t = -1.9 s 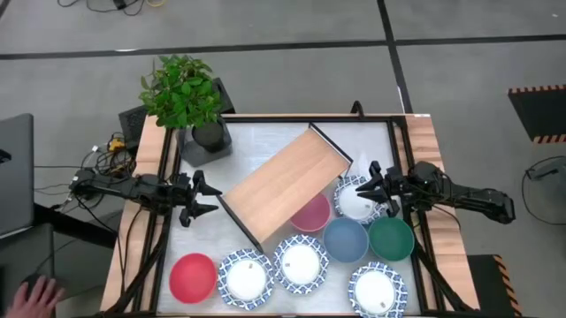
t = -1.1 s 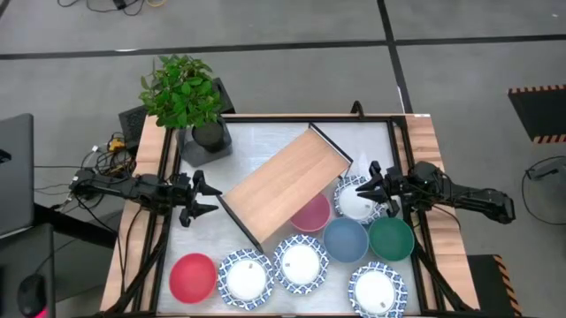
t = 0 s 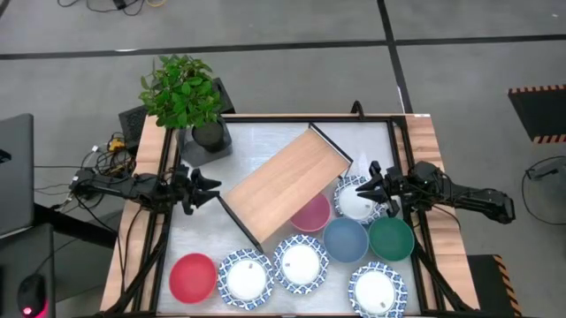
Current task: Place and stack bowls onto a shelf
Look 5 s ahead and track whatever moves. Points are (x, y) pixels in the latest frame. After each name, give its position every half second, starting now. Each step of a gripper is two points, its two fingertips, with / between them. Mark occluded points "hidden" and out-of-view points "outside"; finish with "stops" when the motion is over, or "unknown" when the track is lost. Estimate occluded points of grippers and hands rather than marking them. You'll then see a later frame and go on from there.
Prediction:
red bowl: (193, 278) (193, 278) (193, 278) (193, 278) (193, 278) (193, 278) (191, 282) (205, 284) (243, 221) (281, 164) (299, 157)
robot's left gripper: (222, 185)/(220, 194) (220, 182)/(217, 189) (216, 200)/(215, 209) (205, 239)/(205, 253) (203, 248)/(199, 264) (204, 252)/(201, 263) (199, 260)/(198, 260) (195, 273)/(195, 273) (238, 202)/(238, 203) (267, 158)/(267, 158) (283, 157)/(283, 157)

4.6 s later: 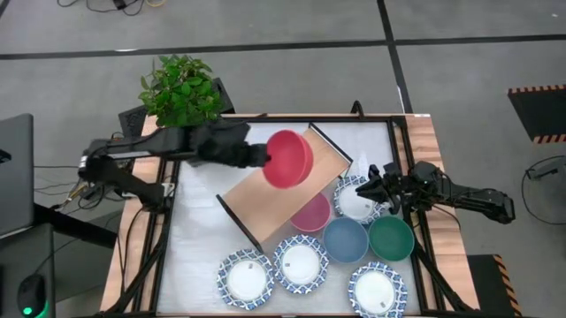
red bowl: (287, 159) (302, 156) (307, 151) (307, 154) (308, 156) stops
robot's left gripper: (271, 157)/(271, 157) (286, 156)/(286, 156) (289, 147)/(289, 147) (290, 151)/(290, 151) (290, 150)/(291, 150) (291, 147)/(299, 154) (281, 150)/(288, 161) (257, 212)/(261, 227) (226, 250)/(234, 263) (224, 264)/(232, 276) (219, 257)/(228, 265)

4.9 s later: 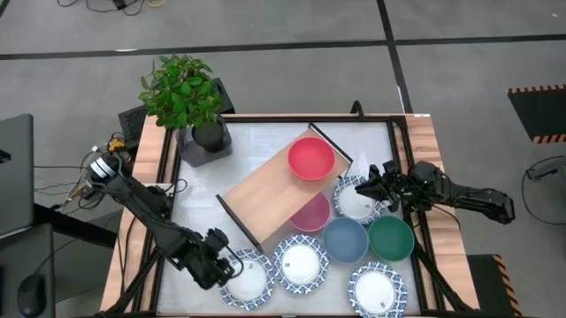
blue patterned paper plate: (246, 279) (246, 279) (244, 283) (239, 301) (256, 275) (259, 213) (259, 191) (262, 195) (265, 199) stops
robot's left gripper: (218, 258)/(227, 267) (222, 254)/(230, 262) (225, 262)/(229, 265) (225, 285)/(225, 285) (238, 260)/(238, 260) (243, 197)/(243, 197) (238, 180)/(238, 180) (244, 186)/(244, 186) (247, 188)/(247, 188) (247, 189)/(247, 189) (243, 186)/(252, 191)

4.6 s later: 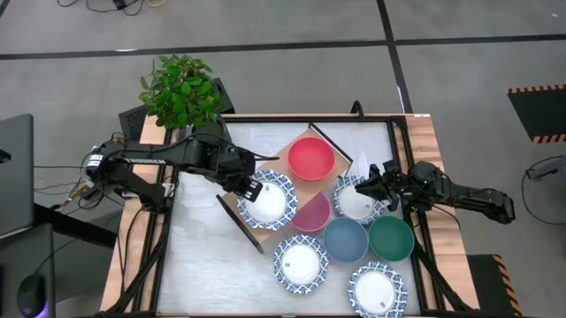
robot's left gripper: (247, 189)/(249, 190) (243, 185)/(253, 191) (248, 172)/(257, 178) (249, 166)/(257, 175) (245, 151)/(252, 161) (244, 142)/(251, 152) stops
robot's right gripper: (356, 191)/(355, 188) (357, 190)/(356, 187) (365, 177)/(367, 175) (365, 179)/(366, 179) (360, 177)/(360, 176) (359, 186)/(366, 181) (369, 189)/(382, 183) (369, 191)/(382, 187) (373, 194)/(381, 191) (377, 193)/(377, 193) (382, 187)/(382, 187)

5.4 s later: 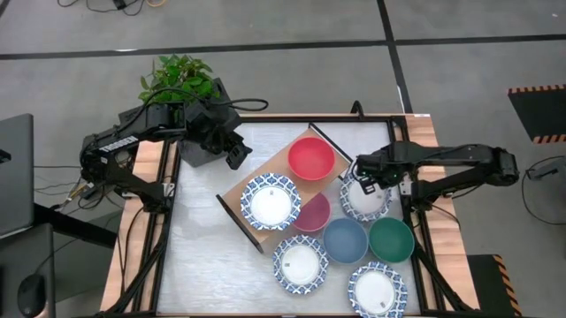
blue patterned paper plate: (366, 195) (371, 188) (371, 185) (366, 175) (352, 154) (325, 141) (313, 135) (313, 135) (313, 137) (298, 142) (272, 188)
robot's left gripper: (244, 139)/(252, 150) (244, 139)/(252, 149) (246, 139)/(254, 148) (246, 139)/(254, 148) (267, 127)/(274, 135) (277, 123)/(284, 130) (284, 128)/(292, 136) (290, 134)/(296, 139) (288, 134)/(290, 136) (277, 136)/(277, 136) (244, 177)/(244, 177)
robot's right gripper: (385, 183)/(385, 183) (388, 174)/(388, 174) (387, 168)/(387, 168) (389, 165)/(390, 164) (366, 133)/(366, 133) (339, 122)/(339, 122) (332, 122)/(333, 121) (333, 122)/(333, 122) (331, 123)/(333, 121) (340, 121)/(346, 113) (364, 119)/(368, 111)

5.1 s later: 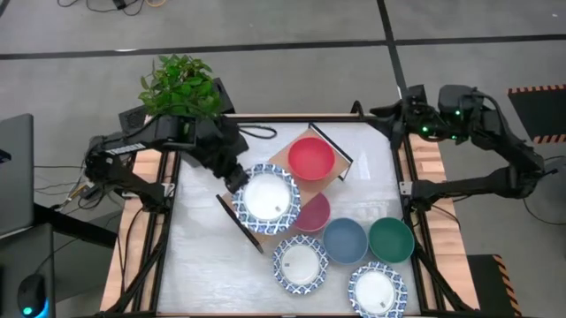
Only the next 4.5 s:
robot's left gripper: (247, 181)/(247, 181) (252, 182)/(252, 182) (252, 177)/(254, 181) (250, 177)/(255, 186) (232, 181)/(239, 190) (248, 178)/(253, 189) (251, 187)/(256, 198) (247, 218)/(249, 232) (232, 249)/(233, 267) (226, 253)/(227, 272)
robot's right gripper: (363, 119)/(368, 111) (358, 120)/(363, 112) (358, 123)/(364, 115) (358, 123)/(364, 115) (357, 124)/(362, 115) (354, 144)/(361, 135) (365, 205)/(369, 192) (373, 265)/(374, 249) (375, 301)/(375, 284) (368, 285)/(367, 270)

